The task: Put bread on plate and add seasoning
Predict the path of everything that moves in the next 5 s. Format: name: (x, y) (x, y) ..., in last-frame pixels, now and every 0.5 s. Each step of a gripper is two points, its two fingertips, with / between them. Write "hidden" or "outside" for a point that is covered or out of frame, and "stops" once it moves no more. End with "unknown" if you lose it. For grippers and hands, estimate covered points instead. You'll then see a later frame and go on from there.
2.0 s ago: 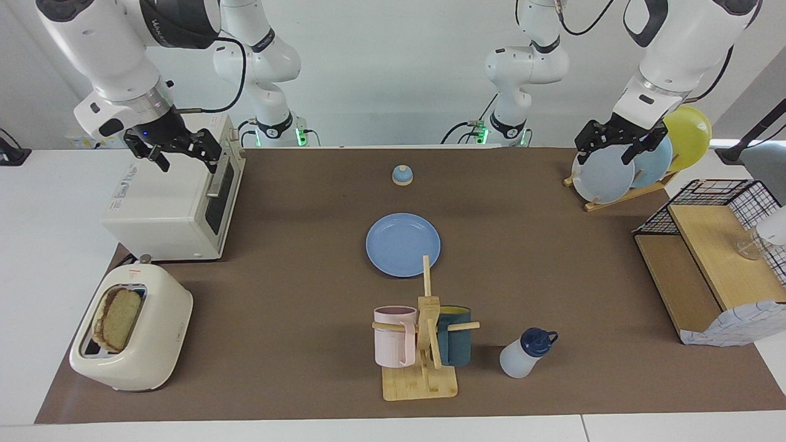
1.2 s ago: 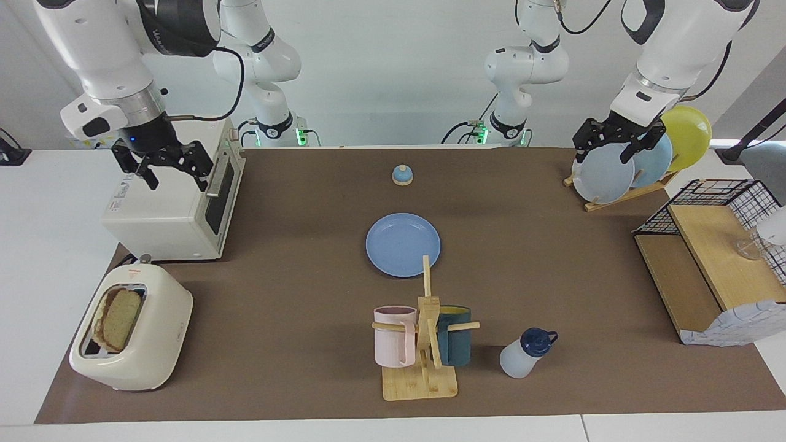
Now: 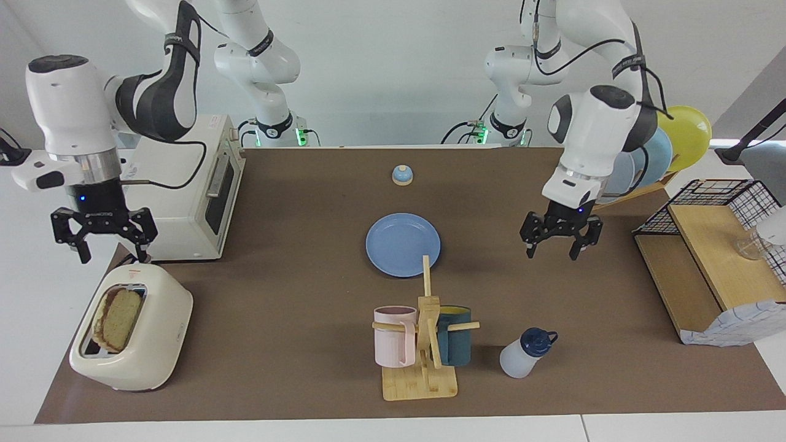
slice of bread: (117, 320) (117, 320) (117, 320) (122, 311) (136, 276) (233, 243) (344, 209) (393, 223) (403, 235) (407, 232) (408, 230)
robot's left gripper: (534, 256)/(573, 257) (495, 302)/(532, 301) (494, 328)/(531, 324) (505, 338)/(541, 334) (501, 340)/(539, 336) (504, 345)/(541, 341) (503, 351)/(540, 347) (507, 358)/(545, 354) (509, 360)/(547, 356) (515, 363)/(537, 361) (529, 363)/(547, 361)
robot's right gripper: (88, 262)/(141, 261) (87, 306)/(136, 306) (100, 312)/(120, 313) (113, 303)/(117, 302) (123, 263)/(128, 262) (225, 228)/(229, 227) (339, 197)/(342, 196) (399, 213)/(402, 213) (402, 228)/(404, 227) (411, 223)/(414, 222) (398, 229)/(401, 228)

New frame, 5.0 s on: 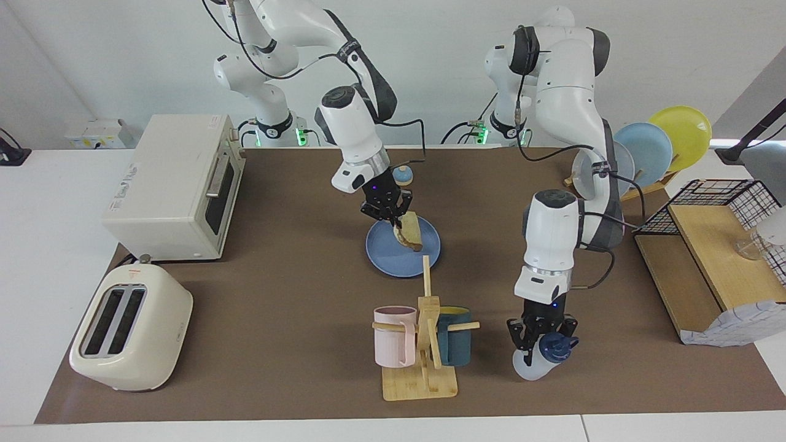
slice of bread: (408, 230) (402, 233) (395, 240) stops
seasoning bottle with blue cap: (542, 356) (543, 326) (531, 249) (514, 181) (496, 153) (487, 144) stops
robot's left gripper: (532, 363)/(550, 360) (540, 325)/(560, 324) (509, 258)/(528, 260) (506, 164)/(521, 173) (495, 143)/(503, 156) (480, 145)/(488, 158) stops
robot's right gripper: (397, 229)/(400, 228) (384, 234)/(387, 233) (362, 235)/(387, 231) (323, 215)/(362, 211) (238, 169)/(282, 166) (197, 181)/(240, 178) (265, 161)/(304, 147) (311, 138)/(347, 119) (394, 108)/(432, 92) (440, 117)/(465, 107) (451, 118)/(470, 111)

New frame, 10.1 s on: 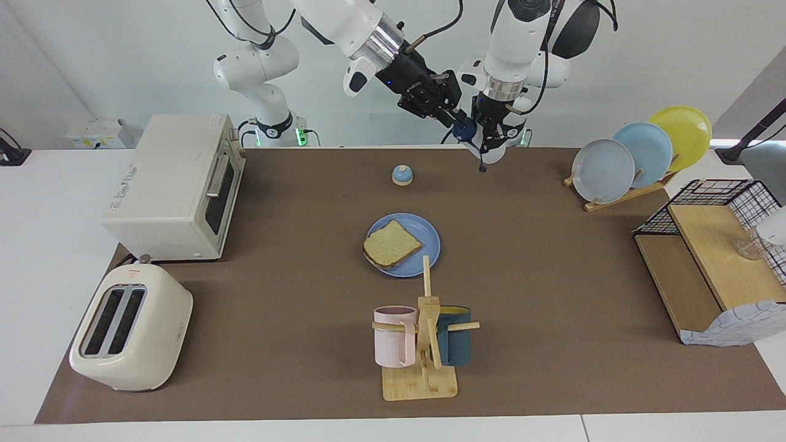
seasoning bottle with blue cap: (483, 140) (483, 140) (476, 149) (468, 161) (445, 192) (443, 216) (446, 220) (444, 218) (444, 219) (443, 219) (461, 228)
robot's left gripper: (477, 139)/(483, 151) (478, 140)/(485, 152) (486, 141)/(495, 152) (475, 156)/(484, 166) (444, 195)/(450, 204) (453, 215)/(457, 224) (458, 218)/(459, 225) (445, 213)/(443, 219) (468, 226)/(468, 233) (445, 214)/(443, 221) (478, 231)/(478, 239)
robot's right gripper: (452, 125)/(464, 121) (382, 144)/(417, 137) (279, 156)/(319, 159) (207, 172)/(252, 175) (201, 169)/(245, 172) (195, 169)/(240, 170) (184, 170)/(228, 171) stops

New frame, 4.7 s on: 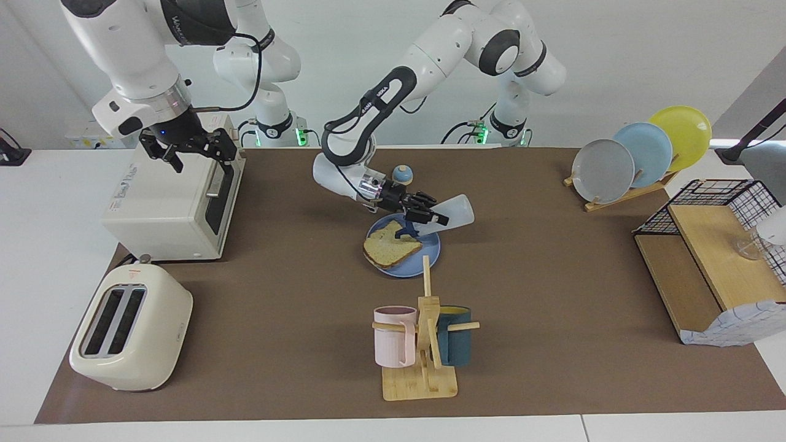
seasoning bottle with blue cap: (441, 217) (471, 234) (452, 227) (460, 230) (497, 213) (546, 216) (566, 251) (557, 291) (548, 314) (544, 324) (542, 332)
robot's left gripper: (450, 216)/(448, 222) (481, 233)/(482, 241) (448, 220)/(446, 227) (477, 236)/(478, 243) (490, 210)/(501, 216) (549, 207)/(571, 212) (555, 260)/(578, 263) (544, 303)/(565, 306) (534, 324)/(553, 328) (534, 334)/(553, 337) (533, 338)/(550, 341)

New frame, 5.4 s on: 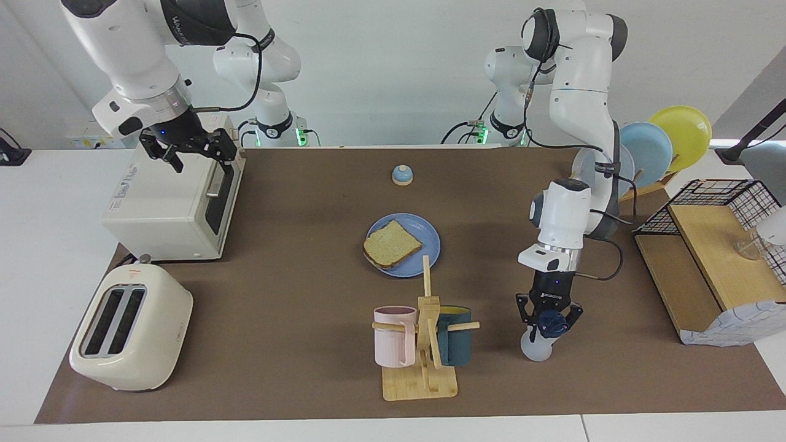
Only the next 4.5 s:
robot's left gripper: (536, 341)/(552, 343) (536, 341)/(555, 344) (526, 336)/(565, 340) (529, 325)/(568, 329) (496, 263)/(533, 267) (502, 192)/(544, 192) (589, 155)/(635, 158) (604, 136)/(651, 141) (608, 128)/(655, 129) (604, 143)/(646, 145)

